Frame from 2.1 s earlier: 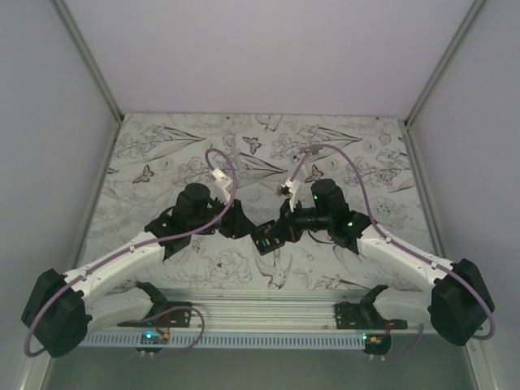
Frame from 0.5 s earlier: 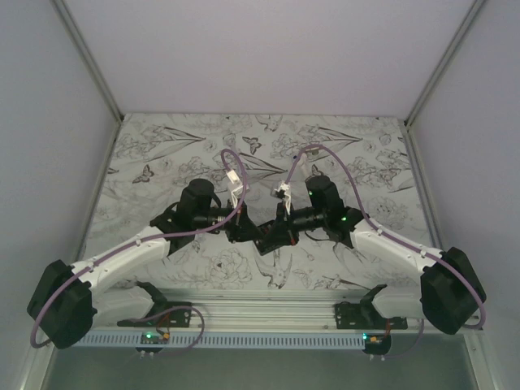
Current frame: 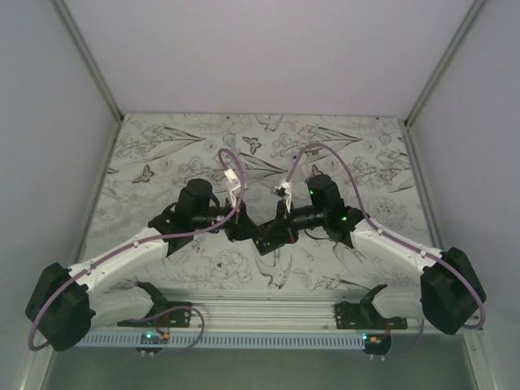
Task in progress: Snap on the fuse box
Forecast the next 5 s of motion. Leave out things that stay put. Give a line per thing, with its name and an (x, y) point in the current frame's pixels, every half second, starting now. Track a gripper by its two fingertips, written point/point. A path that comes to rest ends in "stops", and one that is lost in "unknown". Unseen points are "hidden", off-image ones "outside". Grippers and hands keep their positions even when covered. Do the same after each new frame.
small orange fuse: hidden hidden hidden hidden hidden hidden (247, 193) (247, 190) (246, 188) (248, 189) (260, 208)
robot's left gripper: (263, 233)/(263, 233) (258, 234)/(260, 237) (258, 236)/(259, 237) (258, 236)/(259, 238) (259, 236)/(259, 236) (254, 214)/(255, 214) (245, 199)/(245, 199) (244, 191)/(244, 191) (245, 192)/(246, 192) (244, 192)/(245, 192) (230, 212)/(242, 214)
robot's right gripper: (262, 239)/(262, 239) (261, 236)/(261, 235) (260, 236)/(261, 236) (260, 238)/(260, 238) (260, 237)/(260, 236) (257, 211)/(258, 206) (261, 186)/(263, 181) (251, 188)/(252, 185) (248, 188)/(249, 186) (249, 187)/(249, 187) (262, 206)/(262, 206)

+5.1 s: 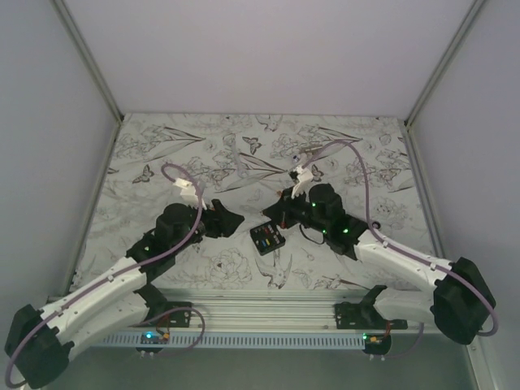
robot's left gripper: (227, 214)/(242, 216) (220, 227)/(243, 226) (218, 230)/(240, 225) (219, 230)/(241, 224) (219, 230)/(241, 224) (219, 230)/(241, 224) (219, 230)/(241, 225) (219, 230)/(241, 225) (220, 231)/(242, 225) (224, 232)/(244, 225) (245, 228)/(255, 224)
robot's right gripper: (265, 211)/(265, 211) (274, 229)/(274, 229) (271, 236)/(271, 236) stops

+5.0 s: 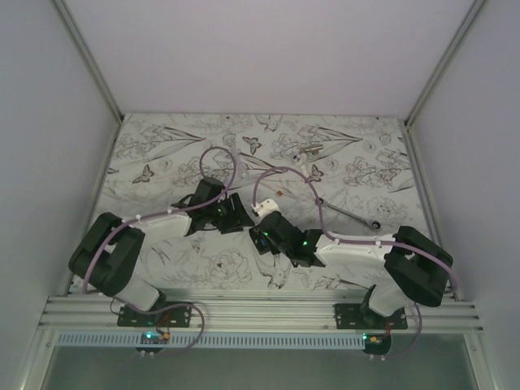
robot's left gripper: (243, 229)/(254, 224) (249, 235)/(254, 233) (248, 237)/(249, 237) (248, 239)/(249, 239) (247, 237)/(248, 237) (246, 237)/(246, 237) (246, 236)/(248, 235) (238, 236)/(248, 230) (216, 235)/(233, 226) (212, 236)/(232, 226) (210, 237)/(231, 227)

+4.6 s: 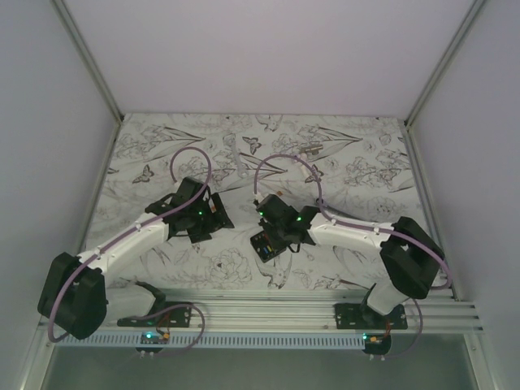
robot's left gripper: (211, 236)/(232, 226) (210, 237)/(231, 227) (209, 237)/(231, 227) (208, 241)/(229, 230) (206, 241)/(228, 230) (204, 230)/(226, 221) (205, 215)/(225, 209) (208, 208)/(222, 205) (211, 207)/(220, 203) (211, 209)/(218, 206) (213, 209)/(217, 208)
robot's right gripper: (272, 245)/(273, 244) (271, 245)/(271, 245) (272, 247)/(272, 247) (266, 243)/(266, 243) (266, 241)/(266, 241) (262, 228)/(265, 226) (284, 215)/(301, 210) (287, 215)/(311, 209) stops

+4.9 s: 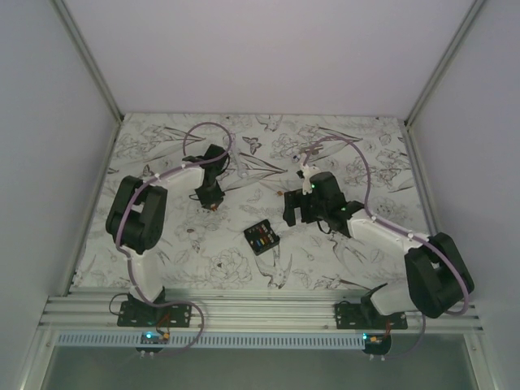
black fuse box: (262, 236) (262, 236) (262, 236) (262, 236) (262, 236) (262, 236) (262, 236) (262, 236) (262, 237) (272, 247) (272, 247)
small orange fuse: (262, 241) (262, 241) (262, 241) (262, 241) (262, 241) (262, 241) (262, 241) (262, 241) (263, 241) (274, 251) (274, 251)
small orange fuse: (214, 208) (217, 210) (219, 210) (219, 210) (219, 210) (218, 210) (245, 216) (249, 218) hidden (249, 218) hidden
robot's left gripper: (212, 208)/(217, 207) (225, 207)/(231, 204) (211, 211)/(225, 206) (212, 211)/(224, 206) (214, 212)/(222, 208) (216, 212)/(221, 209) (223, 207)/(227, 205) (224, 209)/(236, 203) (206, 226)/(229, 217) (201, 226)/(226, 217) (190, 237)/(214, 223)
robot's right gripper: (284, 216)/(307, 209) (270, 217)/(291, 210) (274, 215)/(296, 208) (275, 217)/(298, 209) (277, 220)/(299, 212) (276, 222)/(299, 213) (266, 217)/(287, 209) (257, 210)/(277, 203) (247, 219)/(263, 211) (263, 231)/(277, 223) (246, 221)/(255, 215)

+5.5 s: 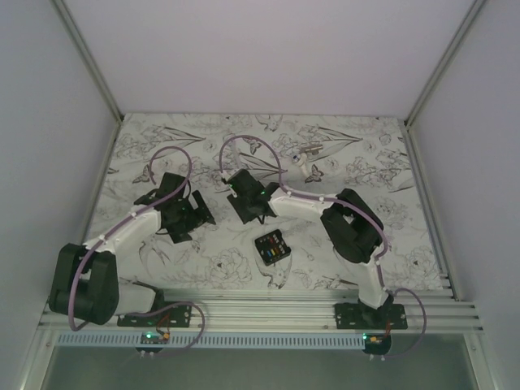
black fuse box: (272, 247) (272, 247) (272, 247) (272, 247) (272, 247) (272, 247) (272, 247) (272, 247) (272, 247) (250, 251) (249, 251)
small orange fuse: (274, 251) (274, 251) (274, 251) (274, 251) (274, 251) (274, 251) (274, 251) (274, 251) (274, 251) (250, 254) (249, 254)
small orange fuse: hidden hidden (248, 231) hidden hidden hidden hidden hidden (266, 226) hidden (266, 226)
robot's left gripper: (191, 238)/(214, 223) (191, 238)/(214, 223) (190, 237)/(213, 222) (190, 240)/(212, 224) (190, 240)/(212, 224) (190, 240)/(212, 224) (190, 240)/(212, 224) (193, 241)/(215, 225) (203, 244)/(226, 231) stops
robot's right gripper: (242, 218)/(249, 213) (240, 225)/(247, 221) (241, 225)/(251, 220) (243, 233)/(253, 230) (245, 232)/(255, 231) (249, 230)/(257, 228) (263, 223)/(271, 221) (270, 219)/(280, 217) (293, 243)/(302, 241) (267, 250)/(275, 247) (273, 226)/(281, 221)

